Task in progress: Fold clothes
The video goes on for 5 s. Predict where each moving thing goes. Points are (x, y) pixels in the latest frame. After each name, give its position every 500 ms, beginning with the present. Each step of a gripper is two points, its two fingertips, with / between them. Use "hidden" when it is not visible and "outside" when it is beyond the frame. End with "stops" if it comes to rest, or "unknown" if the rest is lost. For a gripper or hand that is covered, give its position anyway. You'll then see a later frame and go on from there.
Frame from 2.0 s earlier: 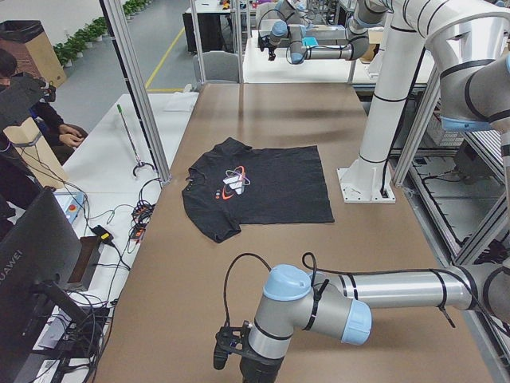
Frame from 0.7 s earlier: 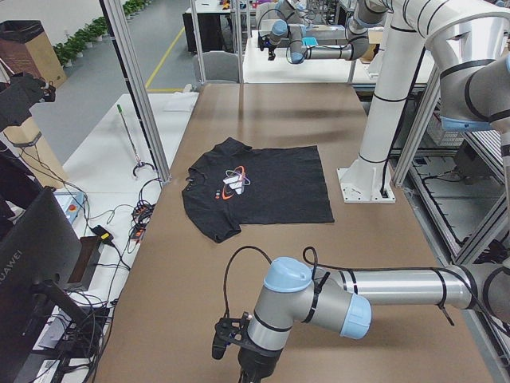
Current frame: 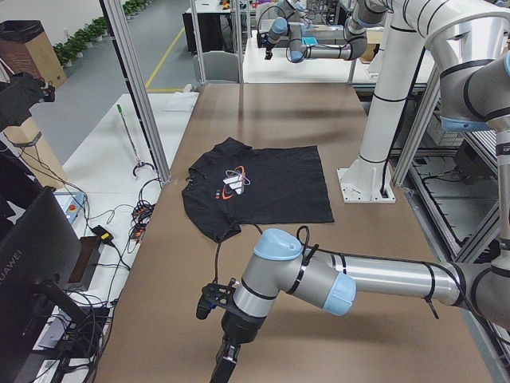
left gripper: (210, 381)/(218, 381) (196, 355)/(203, 356) (182, 326)/(188, 329) (183, 300)/(189, 303) (186, 275)/(192, 277) (197, 251)/(202, 253) (200, 246)/(205, 248) (203, 241)/(208, 243) (206, 239)/(211, 241) (208, 236)/(211, 237) (210, 212)/(212, 213)
right gripper: (265, 60)/(269, 60) (260, 64)/(264, 64) (254, 68)/(259, 68) (246, 89)/(250, 89) (237, 113)/(241, 113) (237, 120)/(241, 120) stops

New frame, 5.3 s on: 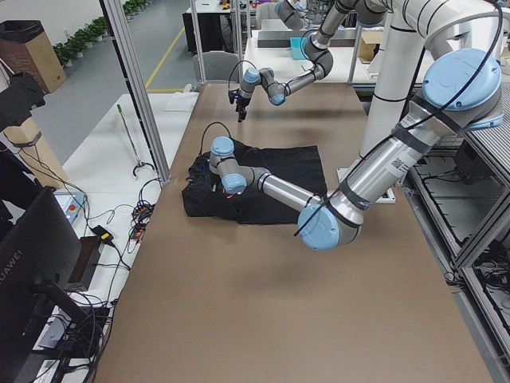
left gripper: (212, 191)/(214, 191) (217, 185)/(220, 185) (222, 178)/(225, 179) (226, 175)/(228, 176) (226, 175)/(228, 176) (226, 175)/(228, 176) (225, 175)/(228, 176) (223, 177)/(228, 178) (220, 190)/(224, 192) (227, 192)/(232, 193) (234, 193)/(239, 195)
right gripper: (237, 122)/(241, 122) (233, 127)/(237, 127) (228, 131)/(232, 131) (226, 135)/(230, 135) (226, 138)/(230, 138) (226, 140)/(230, 141) (226, 142)/(229, 142) (223, 142)/(225, 143) (216, 143)/(218, 143) (227, 145)/(230, 146) (238, 148)/(242, 149)

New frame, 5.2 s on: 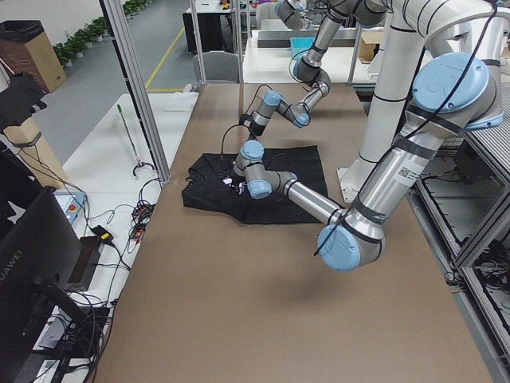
left gripper: (237, 194)/(242, 195) (277, 203)/(283, 204) (312, 213)/(318, 215) (333, 224)/(339, 226) (332, 223)/(337, 225) (331, 220)/(335, 222) (331, 219)/(334, 221) (331, 219)/(334, 221) (331, 217)/(333, 219) (330, 205)/(333, 207) (323, 190)/(325, 191)
right gripper: (243, 149)/(247, 150) (271, 149)/(275, 150) (295, 148)/(298, 149) (308, 146)/(312, 147) (308, 147)/(312, 147) (308, 147)/(312, 148) (311, 147)/(314, 147) (315, 146)/(317, 147) (316, 145)/(318, 146) (319, 140)/(320, 141) (319, 132)/(320, 133)

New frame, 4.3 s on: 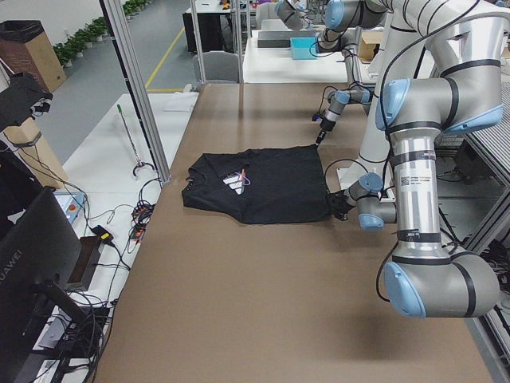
black printed T-shirt: (259, 184) (262, 180) (261, 181) (259, 184) (257, 186) (254, 184) (251, 183) (248, 188) stops
left gripper: (331, 215)/(333, 217) (330, 193)/(332, 195) (310, 190)/(312, 192) (285, 192)/(288, 194) (261, 194)/(263, 195) (239, 198)/(241, 200) (218, 203)/(221, 205) (212, 212)/(218, 214) (232, 218)/(238, 220) (256, 224)/(261, 225) (278, 229)/(282, 230)
right gripper: (316, 144)/(317, 145) (322, 134)/(324, 135) (309, 130)/(311, 131) (292, 128)/(294, 129) (275, 125)/(276, 126) (256, 131)/(258, 131) (239, 136)/(240, 137) (233, 140)/(237, 141) (234, 140)/(238, 141) stops

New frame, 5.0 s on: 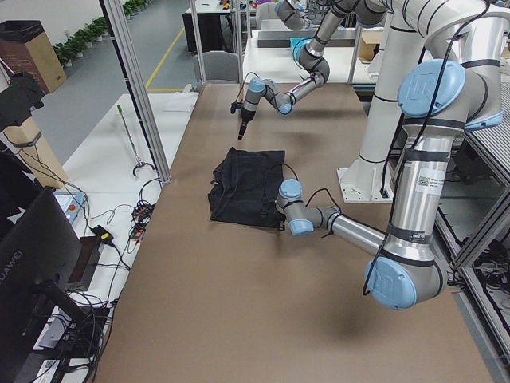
black printed T-shirt: (248, 188) (242, 188) (237, 188) (229, 188) (222, 188) (224, 189) (226, 190) (235, 184) (243, 180) stops
left gripper: (279, 229)/(283, 230) (254, 226)/(257, 227) (229, 224)/(232, 224) (199, 215)/(201, 216) (178, 208)/(180, 209) (177, 216)/(181, 217) (177, 223)/(182, 224) (180, 223)/(185, 224) (182, 222)/(188, 224) stops
right gripper: (237, 139)/(241, 140) (238, 139)/(242, 140) (239, 140)/(243, 141) (240, 142)/(244, 143) (242, 146)/(246, 147) (244, 153)/(247, 154) (247, 159)/(250, 159) (263, 155)/(266, 156) (276, 153)/(279, 153) stops

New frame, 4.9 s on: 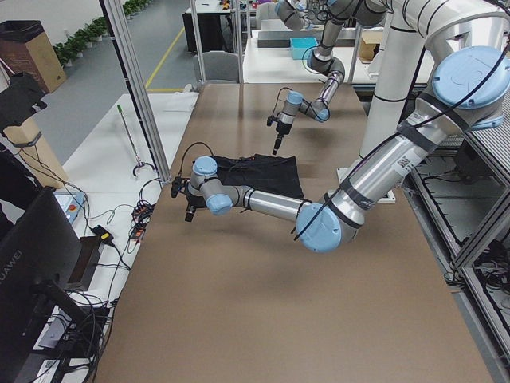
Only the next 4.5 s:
right gripper: (272, 154)/(276, 155) (276, 157)/(280, 158) (281, 160)/(285, 160) (285, 163)/(289, 163) (285, 163)/(290, 163) (286, 162)/(290, 162) (287, 162)/(289, 162) (287, 162)/(289, 162) (287, 162)/(289, 162) (290, 151)/(292, 151)

